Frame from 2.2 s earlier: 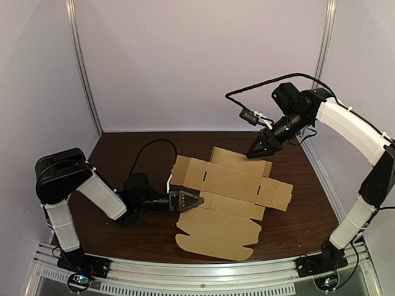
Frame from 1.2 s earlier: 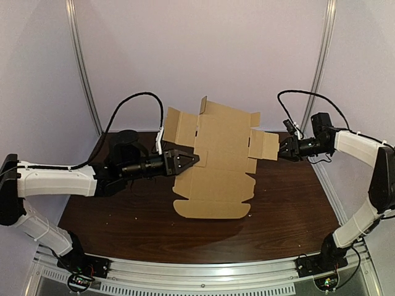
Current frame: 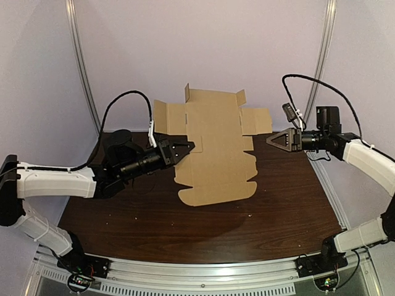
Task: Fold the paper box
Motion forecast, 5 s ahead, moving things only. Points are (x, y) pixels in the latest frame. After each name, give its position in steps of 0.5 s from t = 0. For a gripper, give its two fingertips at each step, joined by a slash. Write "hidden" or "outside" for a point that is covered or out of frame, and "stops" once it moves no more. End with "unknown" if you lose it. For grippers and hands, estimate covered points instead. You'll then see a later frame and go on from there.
brown cardboard box blank: (214, 144) (213, 137) (214, 136) (215, 136) (215, 140) (217, 142) (218, 142) (220, 143) (221, 143) (222, 144) (223, 148)
right gripper: (266, 140)/(267, 142) (266, 141)/(267, 143) (262, 133)/(260, 138) (258, 125)/(253, 132) (255, 126)/(256, 131) (258, 133)/(257, 135) (265, 143)/(258, 141) (269, 150)/(258, 146) (265, 144)/(257, 147) (260, 138)/(257, 147) (257, 145)/(256, 152)

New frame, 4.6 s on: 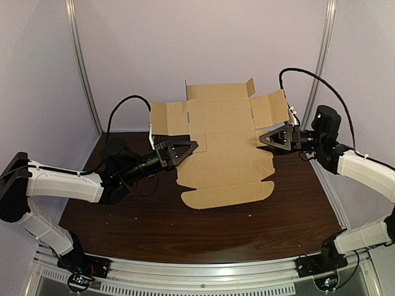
brown cardboard box blank: (222, 144) (224, 149) (227, 157) (226, 186) (223, 196) (224, 195) (225, 193) (226, 188) (226, 188) stops
left gripper: (198, 144)/(197, 146) (200, 150)/(197, 151) (187, 160)/(186, 162) (179, 156)/(176, 158) (194, 170)/(189, 170) (201, 178)/(199, 178) (201, 178)/(199, 179) (202, 175)/(200, 175) (201, 175)/(199, 176) (202, 173)/(200, 174) (201, 172)/(199, 173)
right gripper: (259, 138)/(257, 147) (257, 146)/(256, 153) (257, 156)/(258, 160) (255, 181)/(256, 184) (253, 189)/(256, 192) (265, 158)/(267, 162) (262, 169)/(260, 166) (260, 172)/(258, 163) (260, 161)/(262, 162) (260, 160)/(264, 166) (261, 160)/(262, 163)

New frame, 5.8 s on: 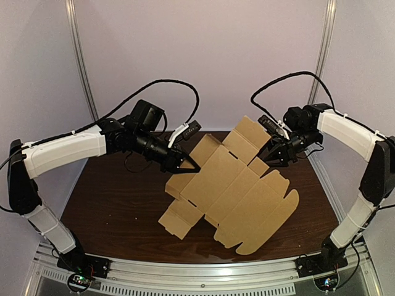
brown cardboard box blank: (229, 187) (225, 183) (227, 183) (230, 184) (230, 187) (230, 192) (232, 201) (232, 206) (231, 208) (229, 211) (226, 215)
left gripper: (200, 170)/(198, 171) (199, 173)/(198, 174) (202, 174)/(200, 175) (204, 174)/(202, 175) (204, 176)/(202, 176) (202, 179)/(200, 180) (200, 186)/(198, 187) (200, 191)/(199, 192) (204, 194)/(202, 195) stops
right gripper: (262, 160)/(258, 158) (266, 167)/(265, 159) (260, 167)/(262, 157) (254, 166)/(257, 156) (250, 167)/(254, 160) (247, 171)/(250, 170) (243, 179)/(247, 182) (241, 185)/(247, 190) (240, 190)/(248, 193) (239, 193)/(246, 195) (240, 194)/(242, 196)

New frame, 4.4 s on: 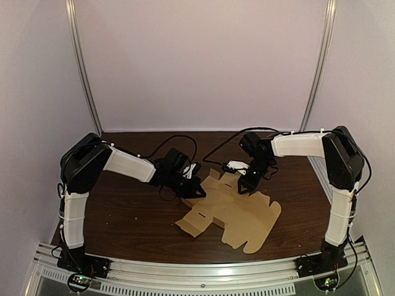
brown cardboard box blank: (230, 210) (227, 214) (226, 215) stops
left gripper: (206, 195)/(204, 197) (206, 195)/(204, 197) (207, 192)/(205, 193) (211, 197)/(209, 198) (215, 204)/(213, 205) (215, 203)/(213, 205) (215, 203)/(213, 205) (210, 204)/(209, 205) (193, 205)/(191, 207) (175, 207)/(174, 209) (169, 211)/(168, 214)
right gripper: (239, 193)/(248, 195) (239, 194)/(243, 196) (246, 190)/(248, 192) (249, 192)/(251, 193) (250, 195)/(252, 197) (242, 198)/(244, 200) (237, 203)/(239, 205) stops

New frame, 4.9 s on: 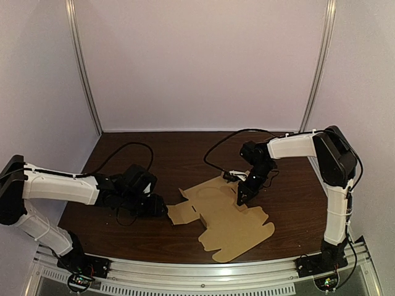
brown cardboard box blank: (224, 215) (224, 215) (232, 215) (236, 211) (235, 210) (232, 209) (231, 210) (235, 211) (239, 207) (234, 200) (235, 200)
left gripper: (168, 210)/(167, 213) (172, 216)/(171, 219) (182, 203)/(181, 205) (186, 188)/(184, 191) (185, 185)/(184, 187) (185, 183)/(183, 186) (183, 184)/(181, 186) (179, 185)/(177, 188) (185, 187)/(184, 190) (200, 184)/(199, 186) (204, 183)/(203, 186)
right gripper: (237, 204)/(239, 205) (237, 204)/(239, 205) (244, 199)/(247, 200) (246, 176)/(250, 174) (242, 168)/(247, 165) (240, 171)/(244, 169) (241, 174)/(244, 173) (241, 180)/(244, 179) (241, 186)/(244, 184) (235, 183)/(238, 181) (236, 188)/(239, 186)

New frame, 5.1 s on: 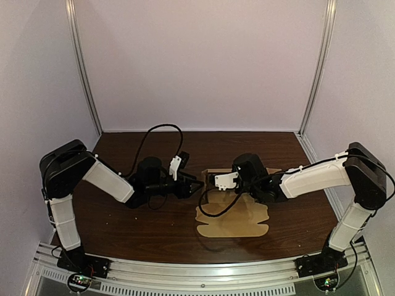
brown cardboard box blank: (235, 200) (234, 199) (233, 200) (233, 205) (234, 204) (232, 204) (231, 209) (230, 212) (227, 213) stops
left gripper: (204, 183)/(204, 186) (210, 184)/(210, 187) (211, 182)/(210, 184) (213, 181)/(212, 183) (212, 182)/(211, 184) (204, 174)/(202, 177) (197, 176)/(195, 179) (197, 179)/(195, 182) (196, 179)/(195, 182) stops
right gripper: (236, 188)/(239, 186) (237, 186)/(240, 184) (237, 188)/(240, 186) (236, 192)/(239, 190) (236, 189)/(239, 187) (232, 182)/(235, 180) (231, 184)/(235, 183) (231, 185)/(234, 184) (235, 183)/(238, 182) (247, 180)/(250, 179) (245, 182)/(248, 181)

